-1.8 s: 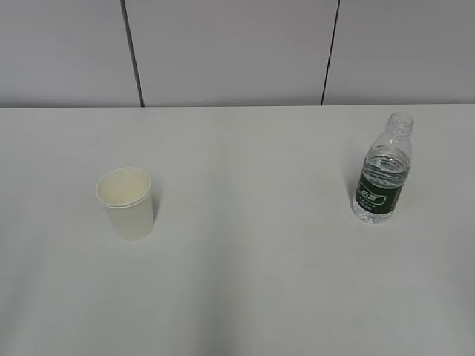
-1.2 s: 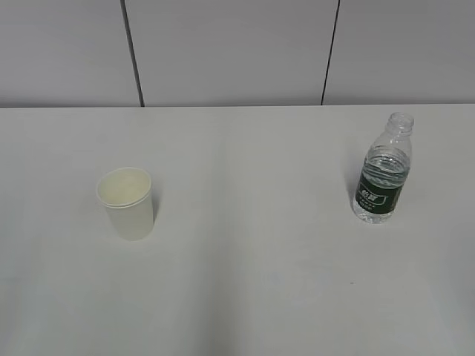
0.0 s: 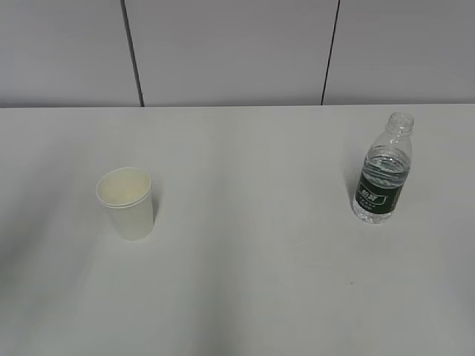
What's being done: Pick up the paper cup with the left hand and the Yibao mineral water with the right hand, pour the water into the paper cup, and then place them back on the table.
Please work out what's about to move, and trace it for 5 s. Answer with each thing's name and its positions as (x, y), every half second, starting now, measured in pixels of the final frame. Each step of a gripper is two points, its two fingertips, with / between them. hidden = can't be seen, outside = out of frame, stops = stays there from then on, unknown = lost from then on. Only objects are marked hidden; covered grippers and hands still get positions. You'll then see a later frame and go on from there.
white paper cup: (127, 203) (127, 203) (127, 203) (127, 203) (127, 203) (127, 203) (127, 203) (127, 203) (127, 202) (129, 191) (132, 173)
robot's left gripper: outside outside/(37, 190) (31, 198)/(73, 210) (71, 212)/(108, 225) (92, 220)/(128, 236) (108, 209)/(144, 224) (121, 199)/(157, 212) (123, 198)/(156, 210) (128, 199)/(152, 208) (137, 192)/(159, 202) (136, 159)/(159, 171)

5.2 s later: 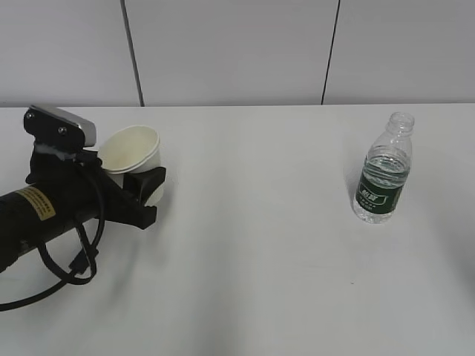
white paper cup: (134, 166) (134, 167) (134, 168) (134, 168) (134, 168) (134, 168) (134, 168) (134, 168) (134, 168) (143, 174) (153, 184)
clear water bottle with green label: (383, 171) (383, 171) (383, 171) (383, 171) (383, 171) (383, 171) (383, 171) (384, 170) (384, 169) (369, 159) (323, 146)
robot's left gripper: (137, 164)/(160, 176) (137, 165)/(160, 177) (137, 165)/(160, 177) (137, 165)/(160, 177) (137, 165)/(160, 177) (137, 165)/(160, 177) (137, 165)/(160, 177) (137, 165)/(160, 177) (138, 165)/(160, 177) (147, 170)/(169, 184) (152, 180)/(173, 194)
robot's right gripper: outside outside (474, 165)/outside (420, 184)/(461, 177) (394, 186)/(430, 180) (383, 180)/(417, 174) (372, 185)/(404, 179) (371, 182)/(402, 177) (374, 180)/(398, 175) (361, 172)/(384, 164) (288, 141)/(308, 130)

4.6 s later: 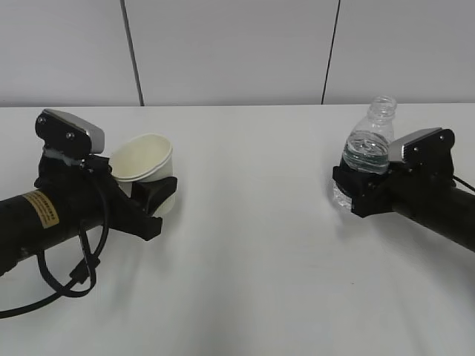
white paper cup: (145, 176) (155, 186) (164, 195) (171, 203) (173, 208) (173, 212) (173, 212) (174, 214) stops
clear water bottle with green label: (364, 156) (312, 143) (260, 130) (226, 126) (218, 131) (216, 135) (217, 135) (217, 132) stops
robot's left gripper: (149, 172)/(170, 186) (154, 182)/(175, 195) (171, 195)/(191, 210) (173, 197)/(192, 213) (176, 203)/(195, 221) (175, 206)/(194, 224) (175, 206)/(194, 225) (177, 208)/(195, 227) stops
robot's right gripper: (352, 166)/(374, 158) (273, 136)/(294, 124) (237, 128)/(257, 114) (226, 137)/(245, 120) (223, 139)/(239, 118) (226, 142)/(237, 115) (228, 135)/(237, 105) (230, 132)/(235, 102) (232, 125)/(237, 96) (234, 124)/(235, 94) (237, 120)/(238, 91)

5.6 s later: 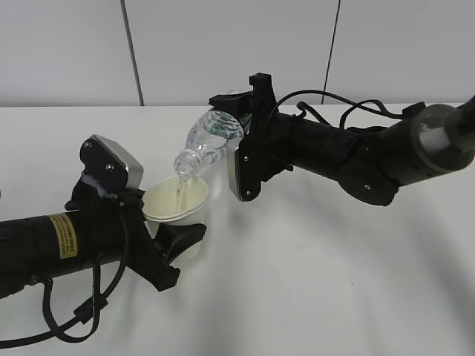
white paper cup: (176, 218) (178, 223) (179, 223) (179, 223) (179, 223) (179, 223) (177, 222) (175, 220) (155, 198) (138, 172) (138, 161)
clear water bottle with green label: (219, 132) (219, 132) (219, 132) (219, 131) (219, 131) (219, 131) (219, 129) (219, 127) (227, 107) (250, 99) (278, 105)
robot's left gripper: (178, 212)/(196, 232) (180, 216)/(197, 237) (180, 217)/(197, 238) (180, 217)/(197, 238) (180, 217)/(197, 238) (180, 217)/(197, 238) (180, 217)/(197, 238) (176, 213)/(194, 233) (158, 193)/(180, 207) (134, 166)/(157, 175) (141, 164)/(162, 172)
robot's right gripper: (238, 120)/(238, 91) (238, 119)/(238, 91) (238, 118)/(238, 90) (238, 118)/(238, 89) (238, 118)/(238, 89) (238, 117)/(238, 89) (238, 117)/(238, 89) (236, 118)/(240, 88) (235, 108)/(254, 86) (249, 112)/(272, 99) (286, 123)/(312, 115)

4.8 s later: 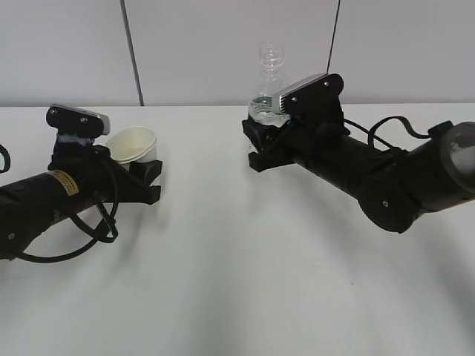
white paper cup: (134, 158) (142, 164) (145, 168) stops
clear water bottle with green label: (267, 104) (289, 105) (316, 105) (347, 103) (341, 133) (336, 138) stops
robot's left gripper: (135, 159)/(157, 167) (145, 167)/(166, 174) (135, 176)/(166, 186) (101, 167)/(136, 177) (72, 110)/(114, 122) (63, 109)/(106, 122) (62, 112)/(105, 124) (62, 117)/(105, 129) (43, 141)/(87, 153) outside/(21, 274) outside
robot's right gripper: (269, 117)/(293, 108) (294, 123)/(320, 116) (304, 121)/(331, 115) (345, 119)/(373, 117) (337, 143)/(363, 142) (331, 147)/(360, 146) (327, 154)/(363, 153) (335, 180)/(372, 177) (349, 165)/(388, 159) (407, 234)/(452, 224) outside

